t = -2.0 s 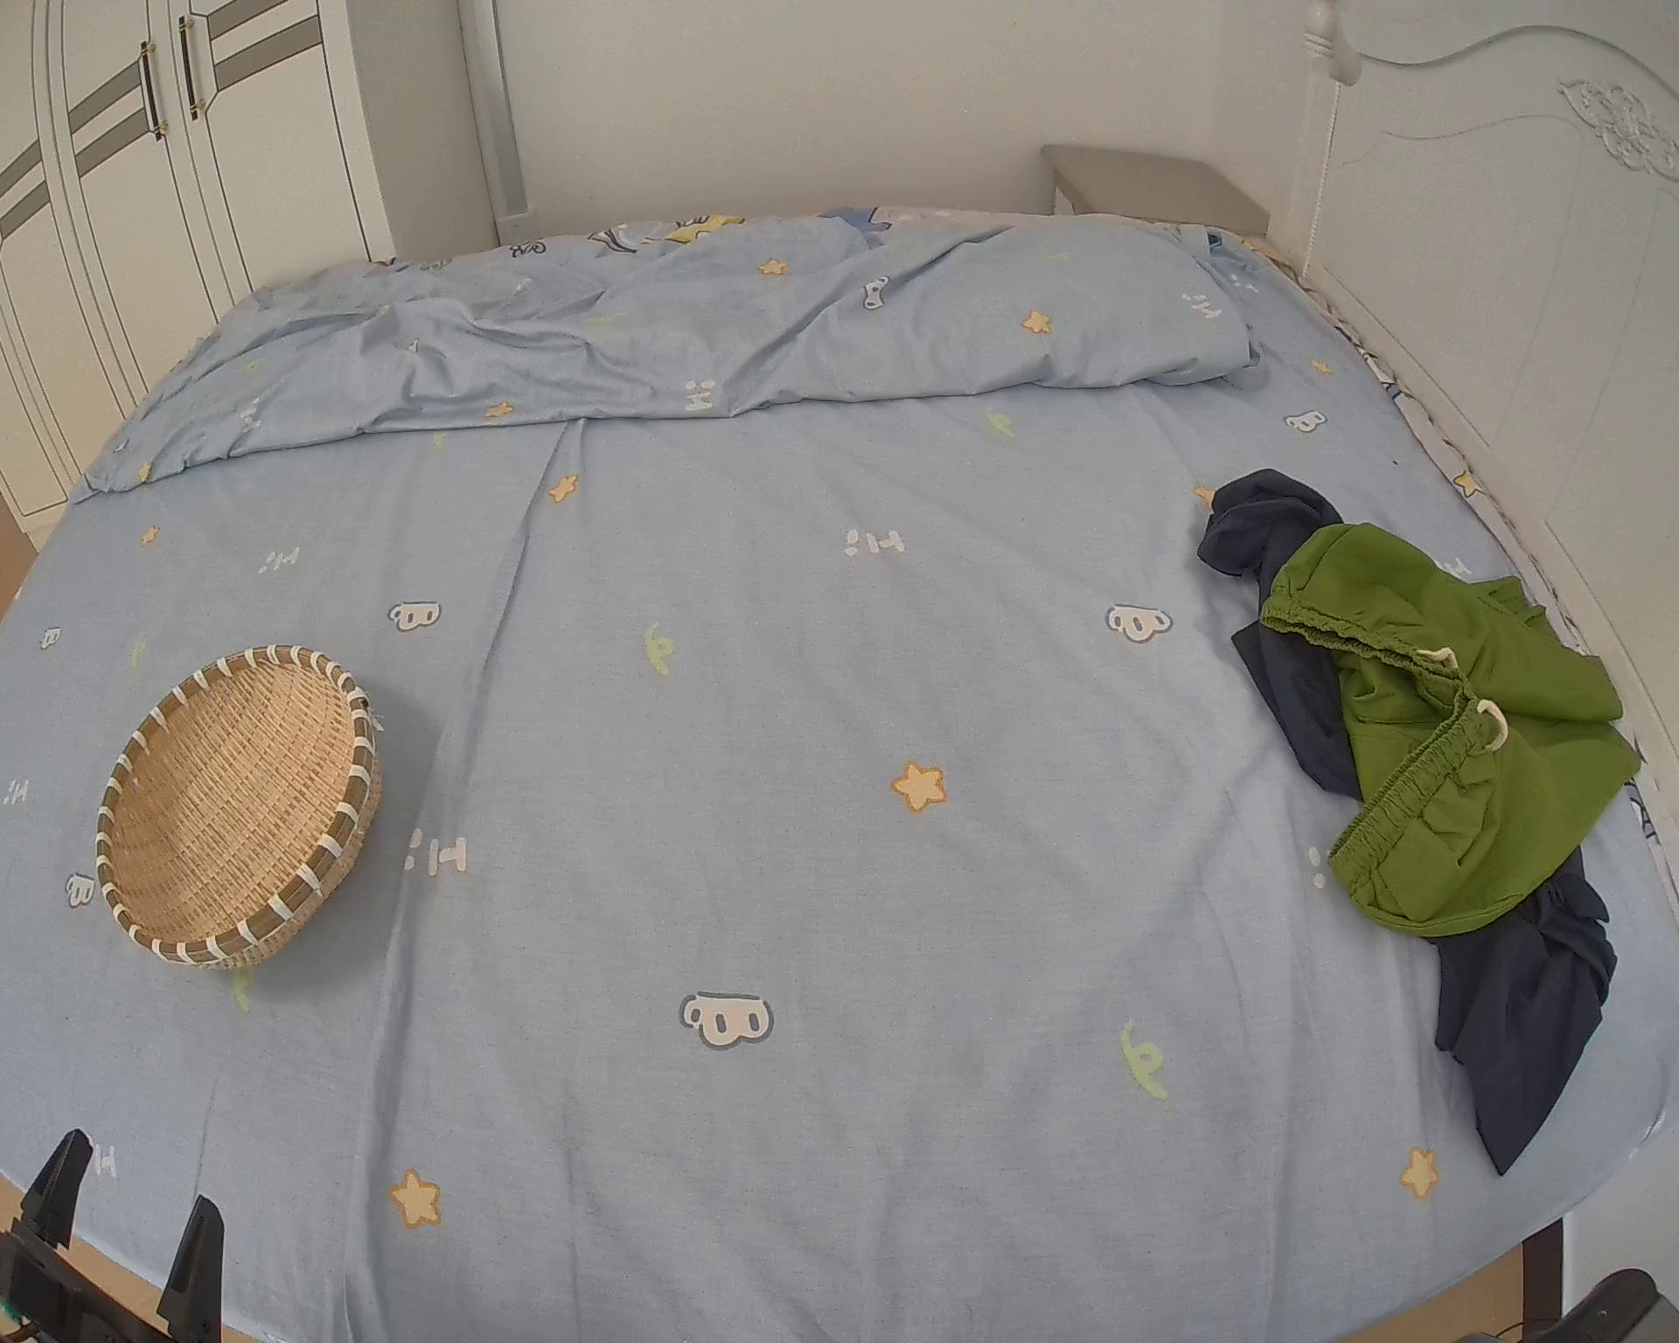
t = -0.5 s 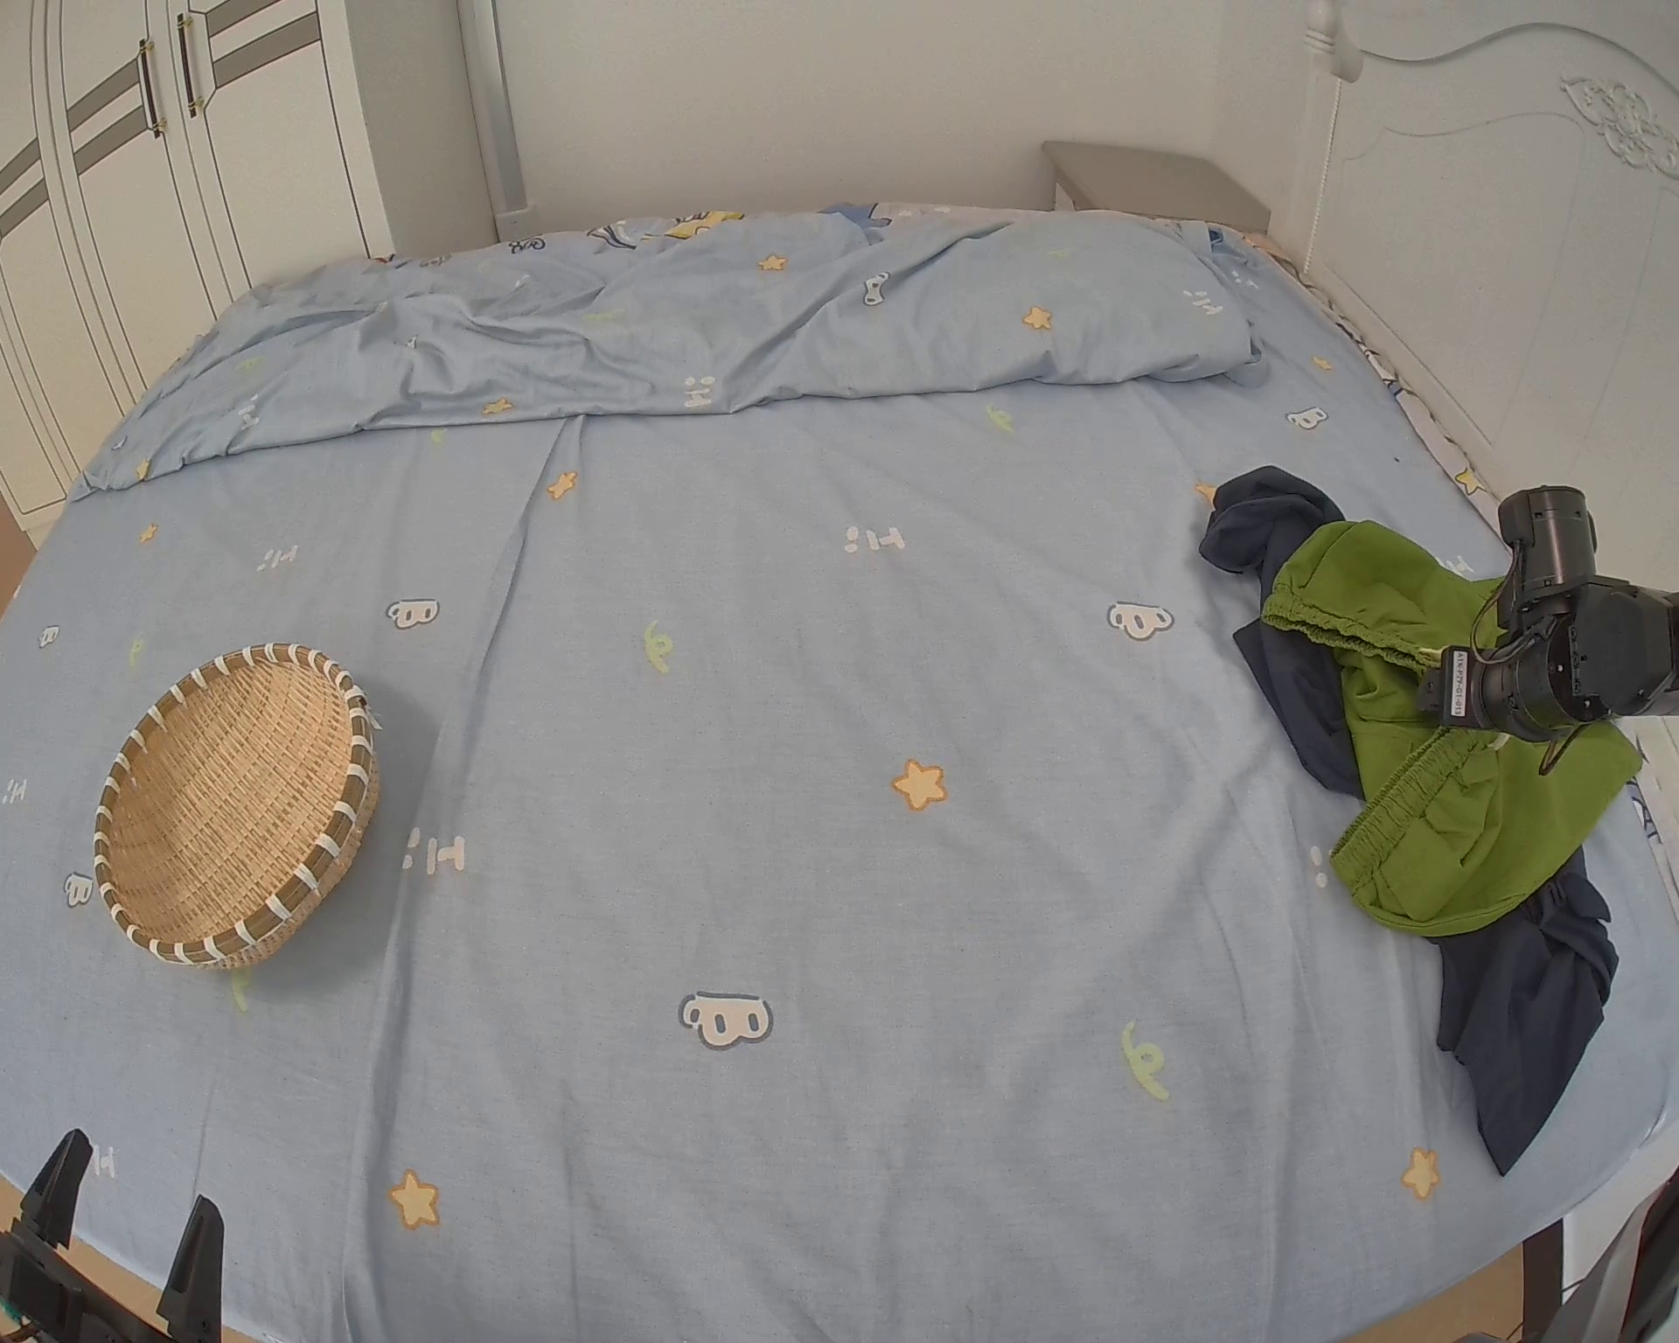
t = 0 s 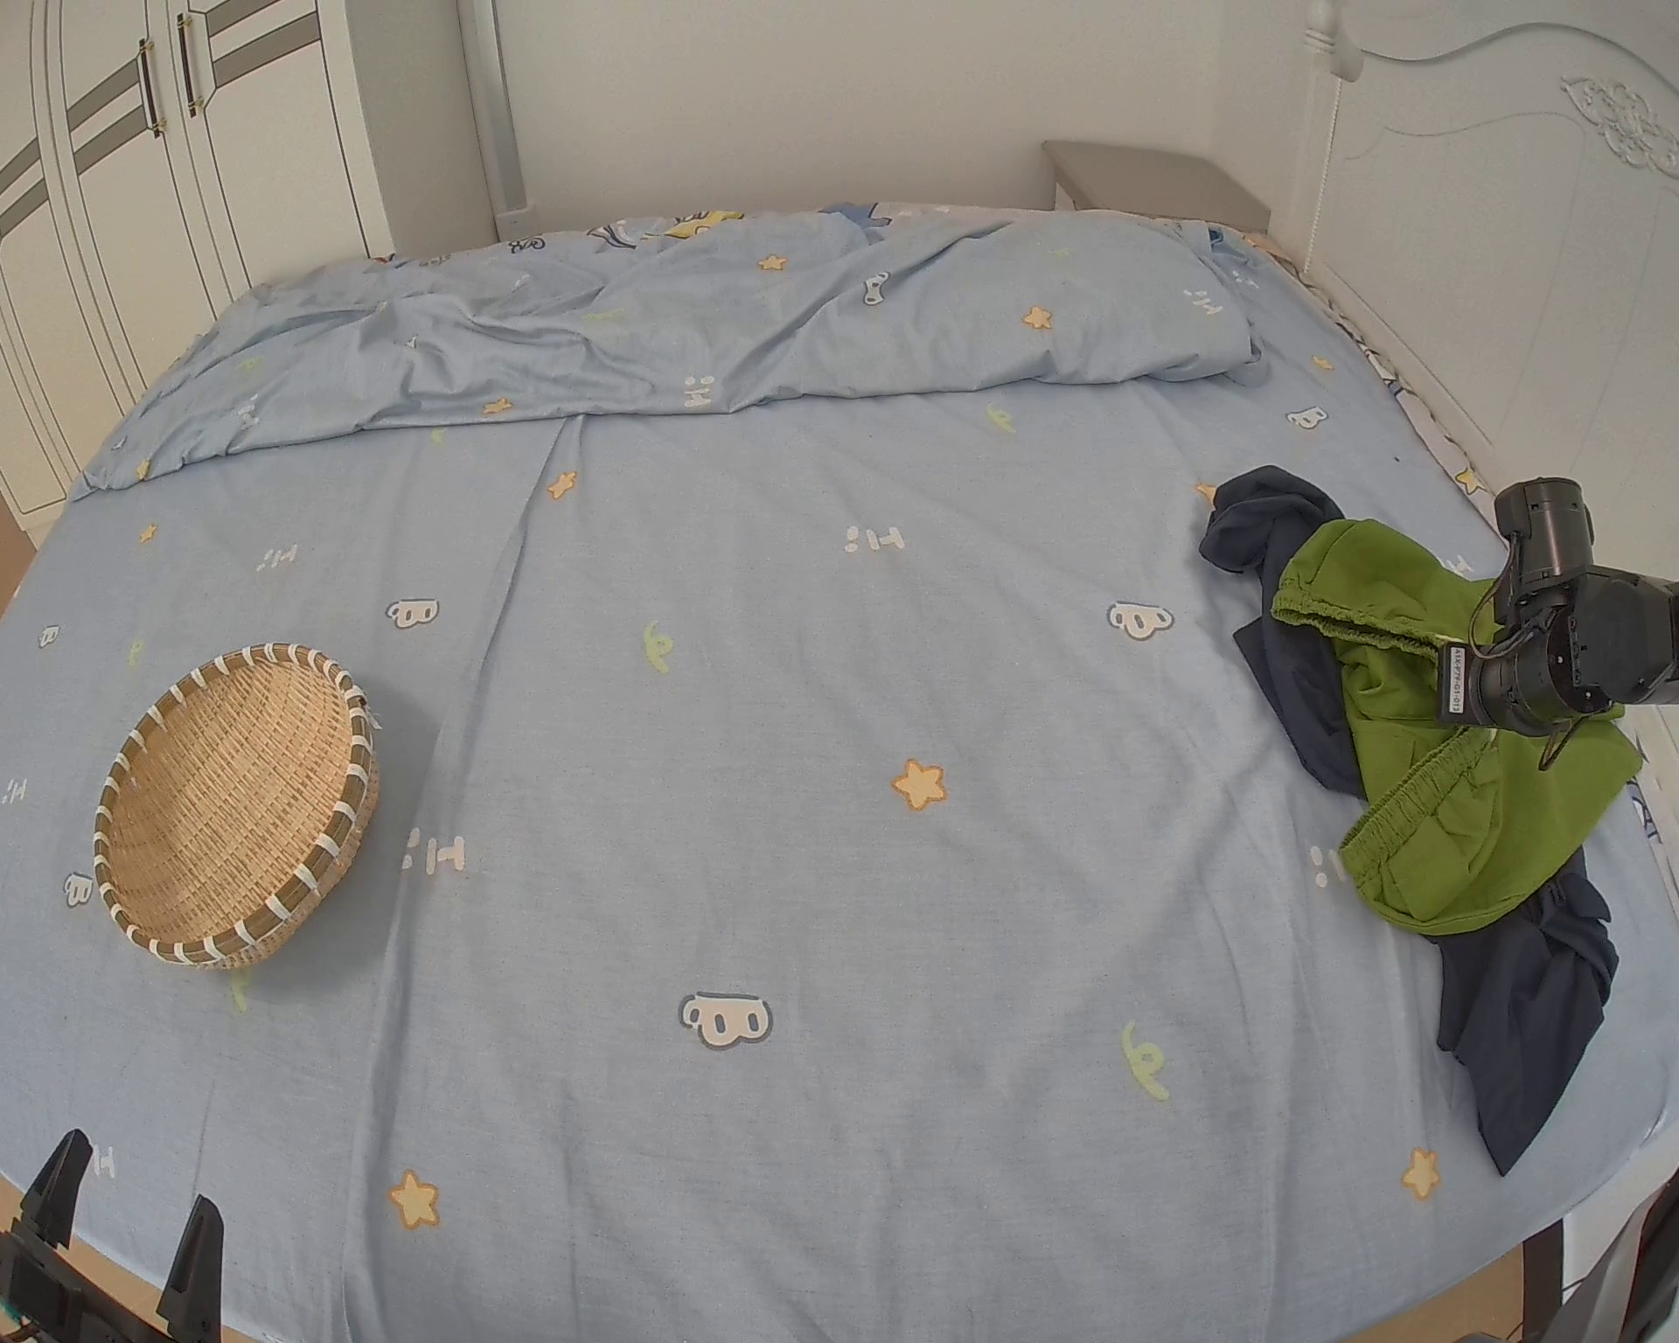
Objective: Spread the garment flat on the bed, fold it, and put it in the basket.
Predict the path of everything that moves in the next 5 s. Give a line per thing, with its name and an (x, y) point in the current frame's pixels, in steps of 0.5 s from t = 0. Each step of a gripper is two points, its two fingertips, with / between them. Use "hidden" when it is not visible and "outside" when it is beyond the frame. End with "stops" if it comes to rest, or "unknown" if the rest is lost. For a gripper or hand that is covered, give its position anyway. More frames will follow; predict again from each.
green shorts: (1464, 721) (1477, 737) (1343, 732) (1068, 833) (955, 894) (950, 929) (917, 931) (885, 933) stops
robot's left gripper: (77, 1125)/(198, 1194) (77, 1125)/(198, 1194) (77, 1125)/(198, 1194) (77, 1125)/(198, 1194) (78, 1125)/(199, 1195) (77, 1125)/(197, 1194) (72, 1125)/(188, 1186) (4, 1069)/(96, 1134) (180, 1014)/(208, 1026) (425, 1165)/(511, 1187) (477, 1204)/(555, 1212)
robot's right gripper: (1454, 705)/(1466, 705) (1382, 663)/(1394, 667) (1159, 548)/(1175, 557) (759, 502)/(785, 513) (590, 709)/(723, 731) (566, 788)/(759, 803) (699, 888)/(889, 869) (940, 757)/(1088, 792) (1106, 732)/(1204, 794) (1268, 728)/(1334, 803) (1286, 729)/(1346, 803)

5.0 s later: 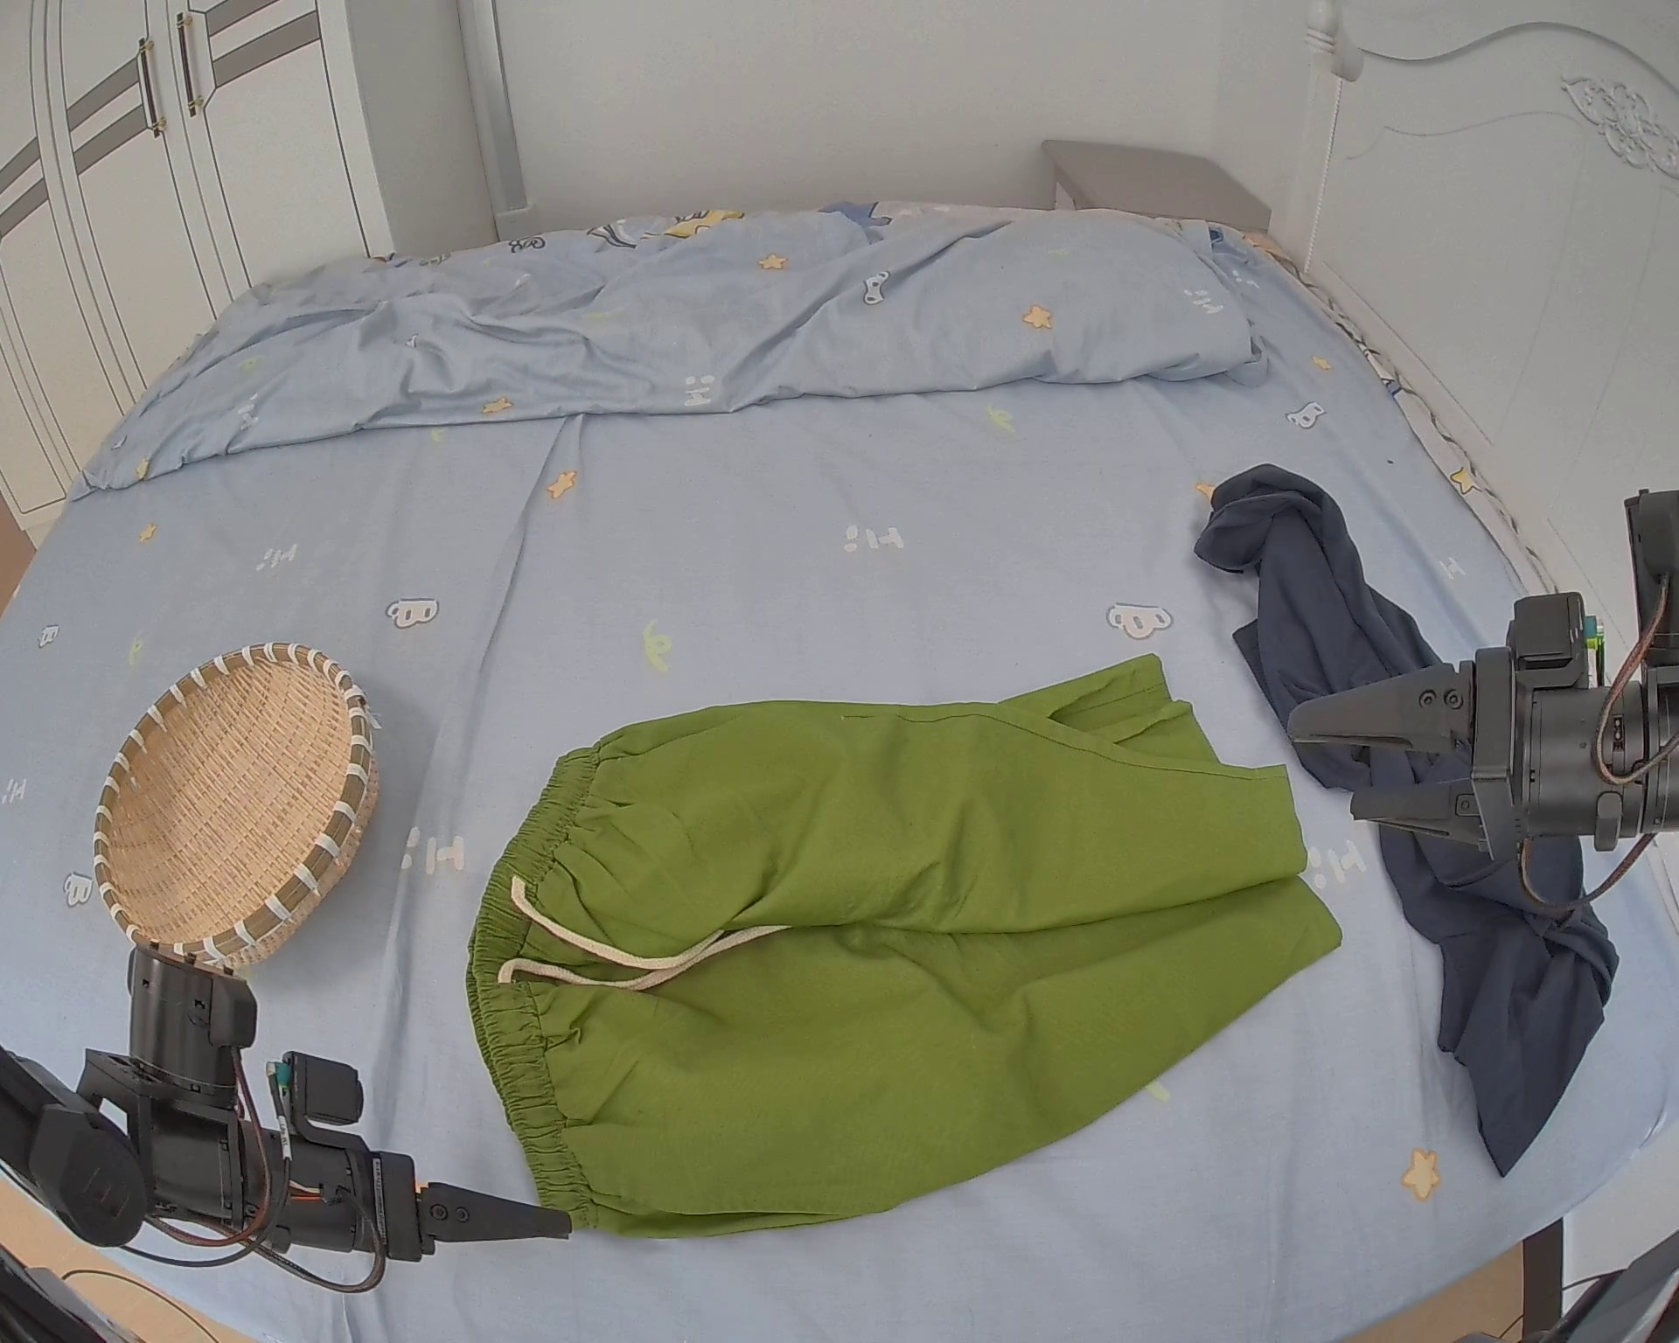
green shorts: (879, 934) (880, 934) (881, 934) (874, 937) (860, 943) (858, 944) (858, 944) (858, 944) (860, 950) (868, 986) (864, 1048)
robot's left gripper: (477, 1204)/(555, 1212) (530, 1188)/(609, 1189) (555, 1200)/(611, 1196) (557, 1222)/(563, 1222) (483, 1203)/(487, 1201) (479, 1205)/(484, 1204) (481, 1205)/(484, 1203) (481, 1206)/(485, 1204) (475, 1205)/(479, 1203) (463, 1224)/(468, 1220) (423, 1243)/(427, 1240)
robot's right gripper: (1286, 729)/(1346, 803) (1278, 741)/(1339, 813) (1273, 747)/(1336, 818) (1272, 758)/(1336, 828) (1284, 935)/(1356, 959) (1263, 974)/(1314, 1000) (1241, 926)/(1282, 961) (1256, 938)/(1271, 961) (1275, 958)/(1277, 961) (1310, 1060)/(1313, 1063) (1307, 1195)/(1311, 1195)

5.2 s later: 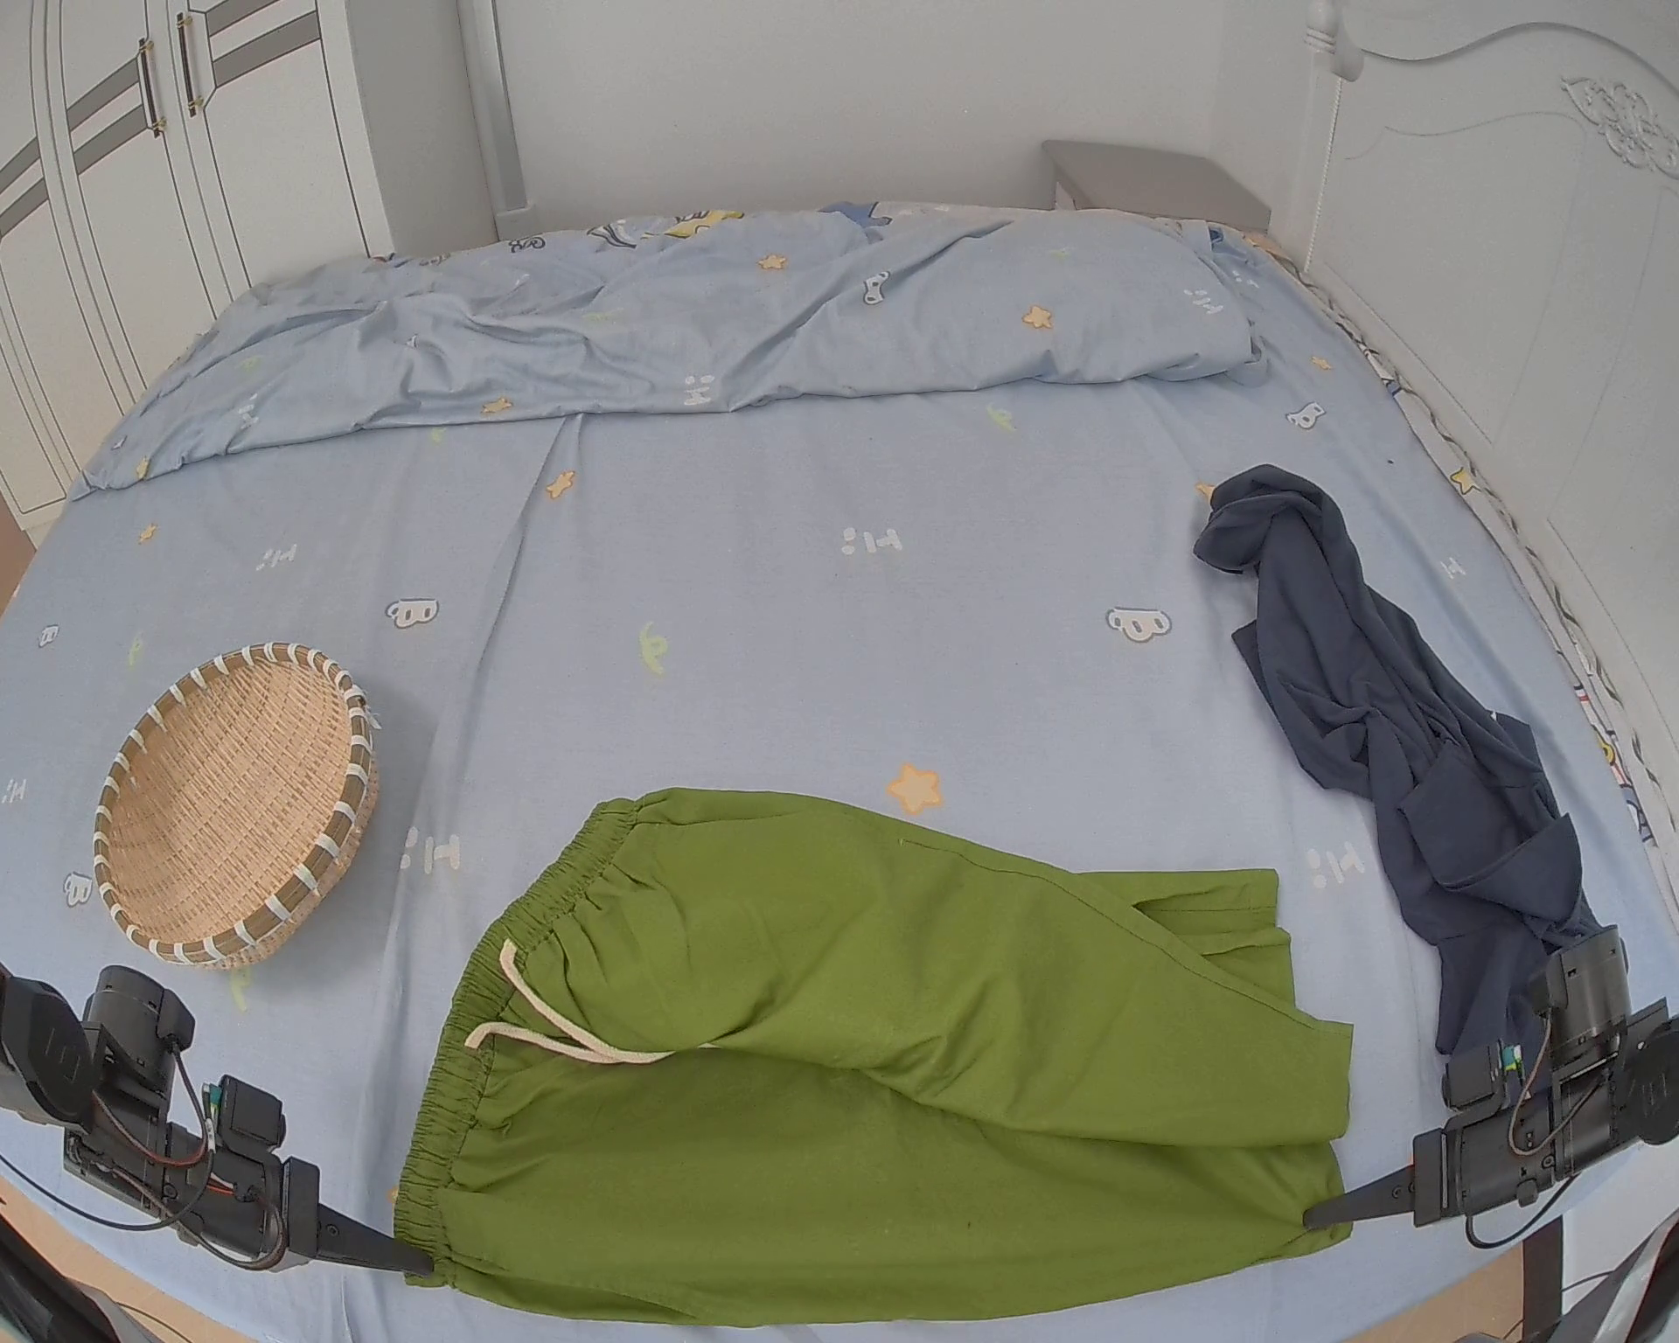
robot's left gripper: (414, 1254)/(419, 1252) (410, 1277)/(416, 1276) (385, 1291)/(455, 1289) (348, 1238)/(415, 1225) (356, 867)/(421, 808) (525, 799)/(599, 733) (584, 849)/(660, 787) (587, 855)/(639, 811) (597, 828)/(604, 822) (588, 821)/(596, 815) (583, 818)/(591, 811)
robot's right gripper: (1301, 1217)/(1306, 1217) (1291, 1220)/(1295, 1220) (1262, 1230)/(1309, 1229) (1294, 1188)/(1346, 1182) (1362, 957)/(1409, 953) (1352, 916)/(1402, 913) (1334, 941)/(1386, 937) (1333, 946)/(1385, 941) (1331, 997)/(1385, 994) (1315, 1071)/(1368, 1071) (1267, 1061)/(1316, 1065)

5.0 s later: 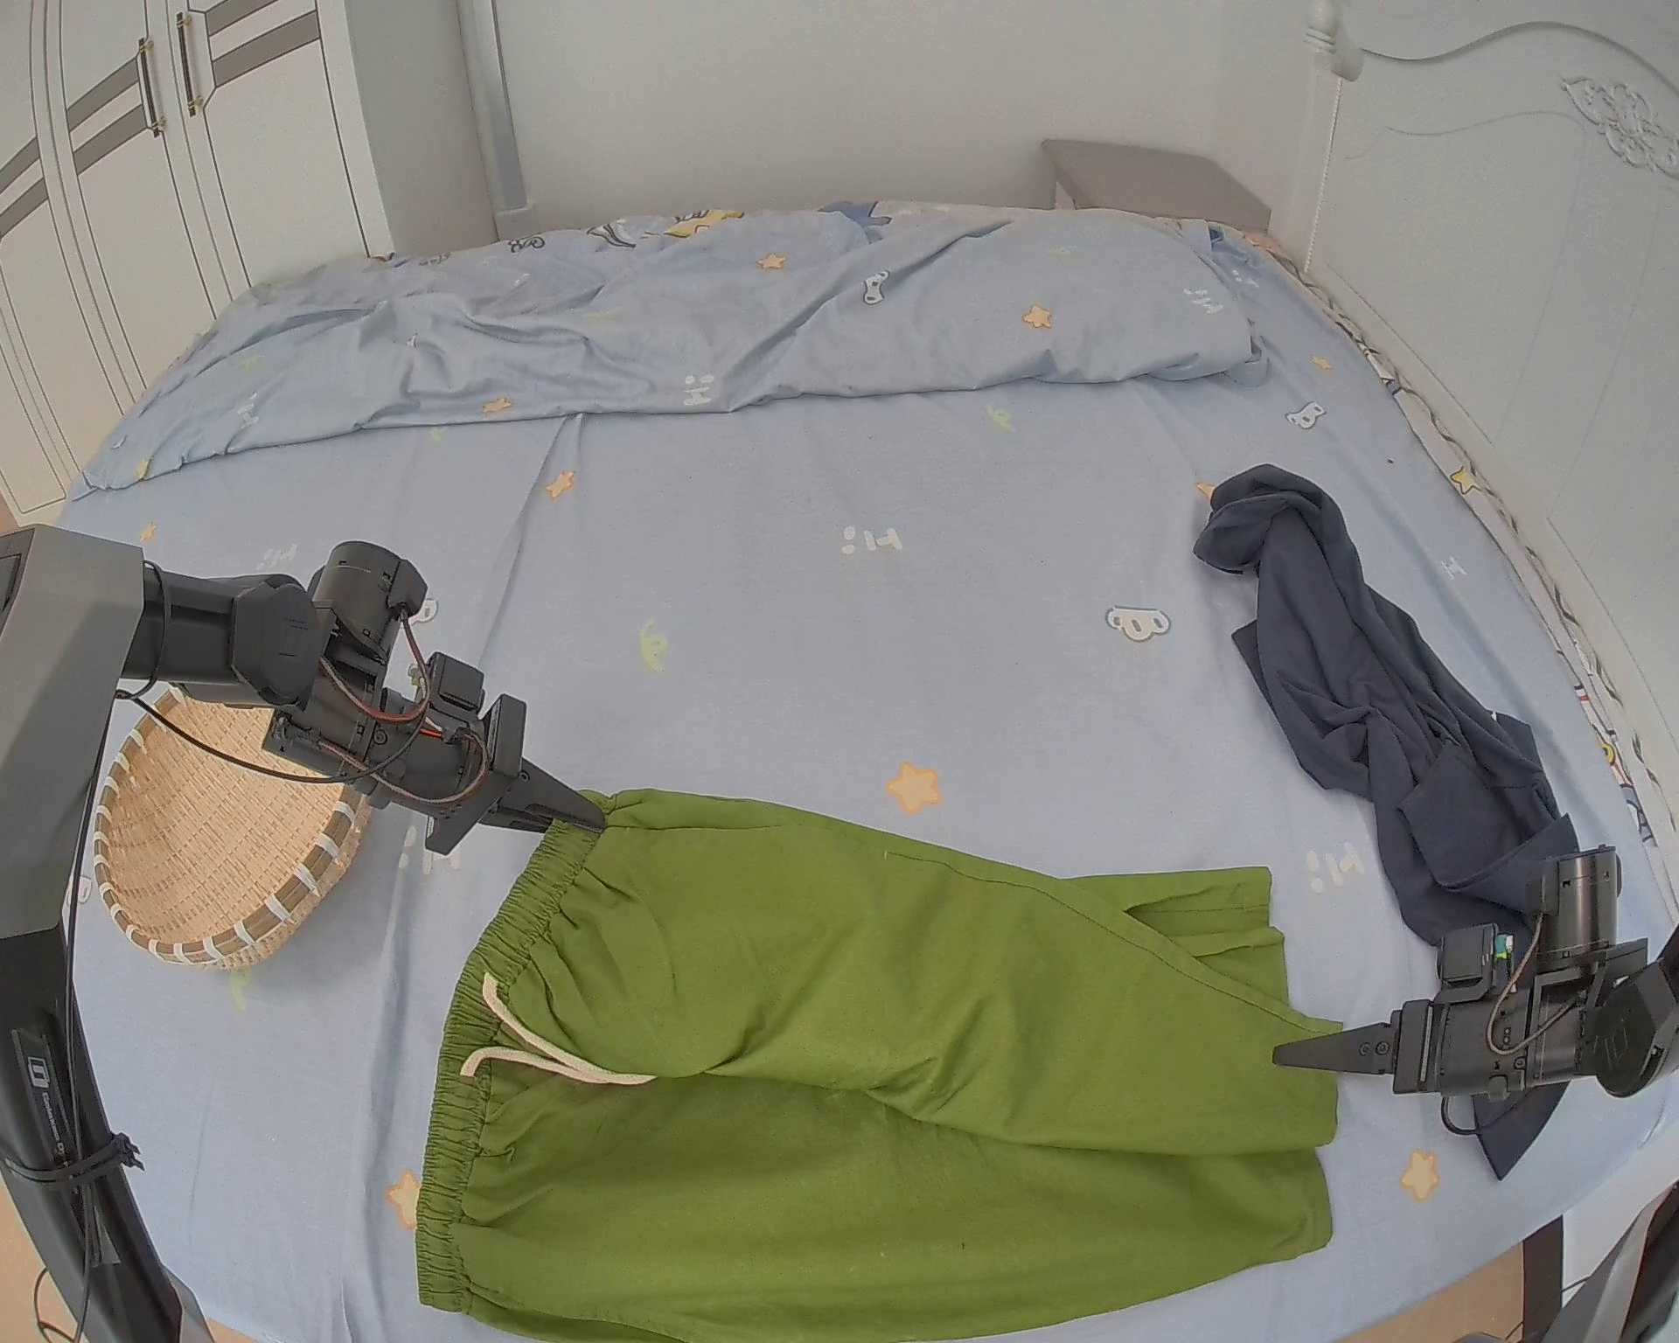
green shorts: (855, 1078) (855, 1078) (855, 1070) (879, 1039) (884, 981) (872, 954) (868, 956) (867, 963) stops
robot's left gripper: (583, 818)/(591, 811) (579, 816)/(587, 809) (567, 806)/(574, 799) (534, 768)/(541, 761) (495, 722)/(502, 715) (462, 675)/(469, 668) (451, 678)/(458, 672) (467, 692)/(474, 687) (450, 722)/(514, 671) (431, 699)/(499, 637) (434, 832)/(497, 754)
robot's right gripper: (1267, 1061)/(1316, 1065) (1280, 1029)/(1303, 1036) (1321, 985)/(1324, 987) (1306, 781)/(1309, 784) (1295, 599)/(1301, 601) (1199, 551)/(1205, 552) (1158, 537)/(1165, 538) (1141, 583)/(1147, 584) (1093, 621)/(1168, 637) (1133, 507)/(1222, 542) (1189, 661)/(1274, 695)

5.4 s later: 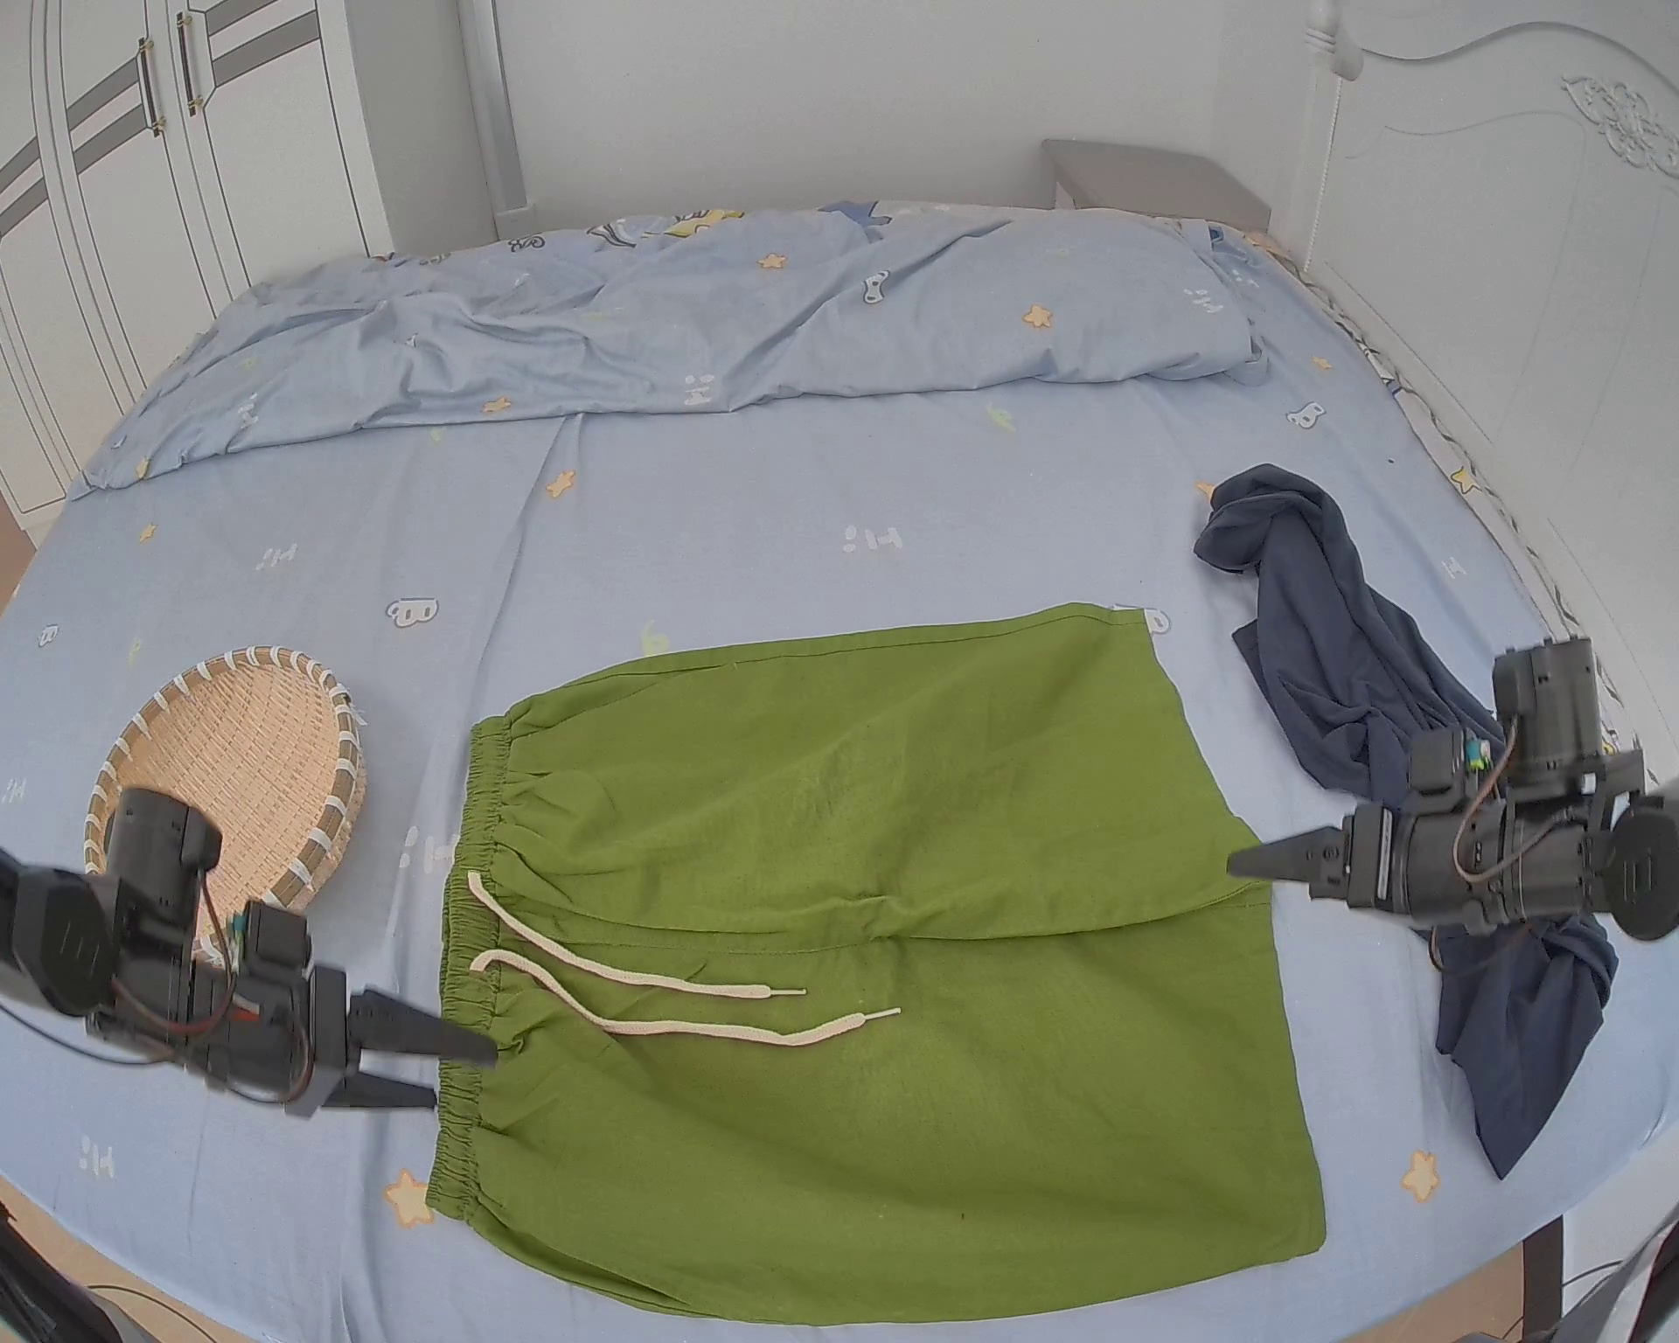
robot's left gripper: (427, 1086)/(482, 1039) (419, 1227)/(471, 1223) (441, 1193)/(492, 1185) (463, 1184)/(485, 1180) (463, 1216)/(468, 1215) (444, 1222)/(448, 1221) (440, 1217)/(444, 1216) (436, 1211)/(440, 1209) (436, 1212)/(440, 1210) (422, 1210)/(426, 1208) (407, 1232)/(411, 1229)
robot's right gripper: (1224, 871)/(1303, 890) (1248, 994)/(1321, 995) (1257, 985)/(1328, 986) (1256, 992)/(1326, 991) (1256, 1082)/(1329, 1073) (1250, 1251)/(1319, 1213) (1243, 1267)/(1312, 1235) (1227, 1239)/(1277, 1222) (1251, 1248)/(1273, 1242) (1267, 1260)/(1271, 1259) (1275, 1269)/(1279, 1268)

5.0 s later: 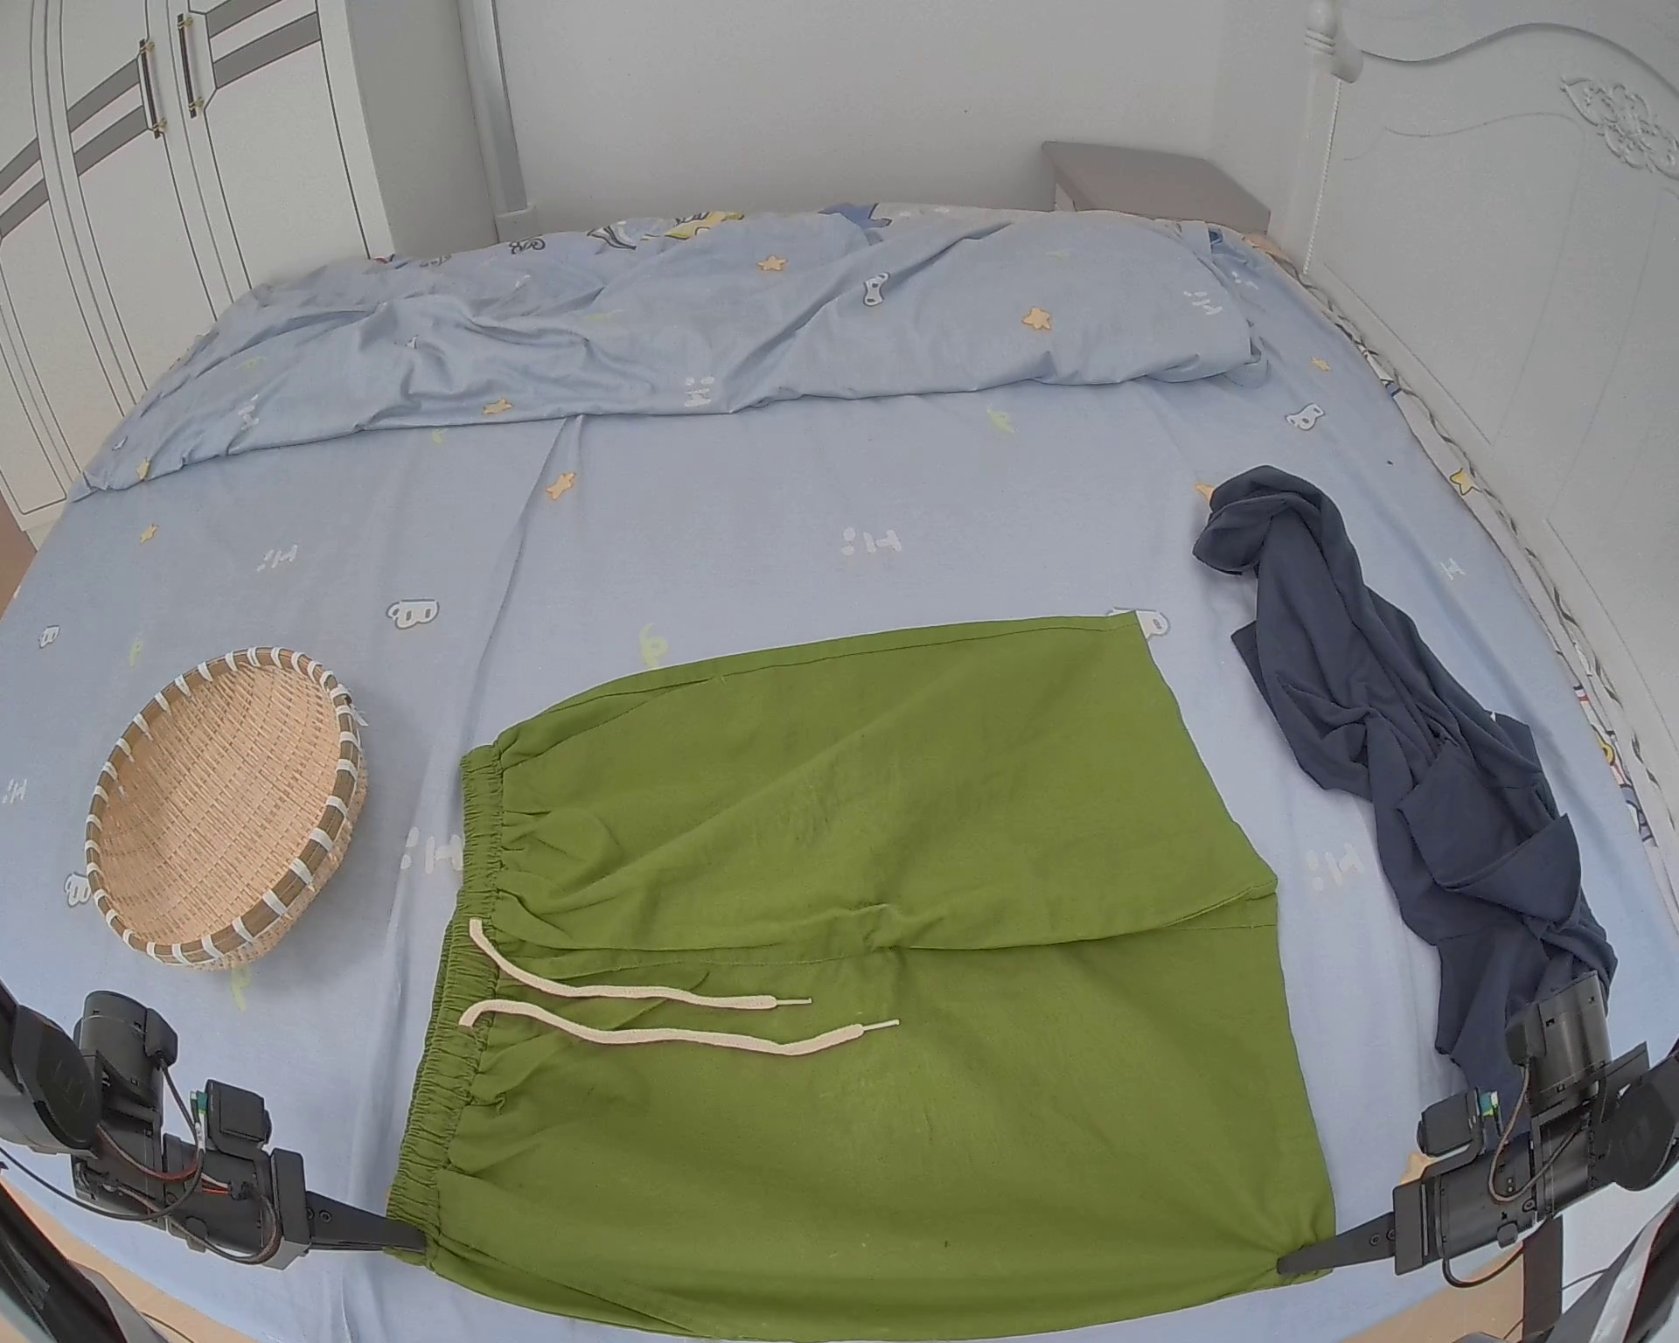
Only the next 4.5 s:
green shorts: (860, 989) (863, 965) (867, 887) (860, 816) (857, 783) (861, 773) (864, 762) (869, 763) (875, 772) (880, 780)
robot's left gripper: (407, 1232)/(411, 1229) (391, 1198)/(395, 1193) (362, 1027)/(366, 1019) (380, 821)/(384, 811) (425, 708)/(430, 699) (429, 683)/(434, 673) (426, 714)/(431, 704) (411, 737)/(416, 726) (402, 730)/(406, 719) (400, 727)/(404, 716)
robot's right gripper: (1275, 1269)/(1279, 1268) (1292, 1199)/(1296, 1199) (1331, 893)/(1334, 895) (1268, 659)/(1272, 664) (1221, 538)/(1226, 544) (1207, 529)/(1212, 535) (1219, 514)/(1224, 521) (1228, 507)/(1233, 514) (1248, 586)/(1253, 593) (1294, 598)/(1298, 606)

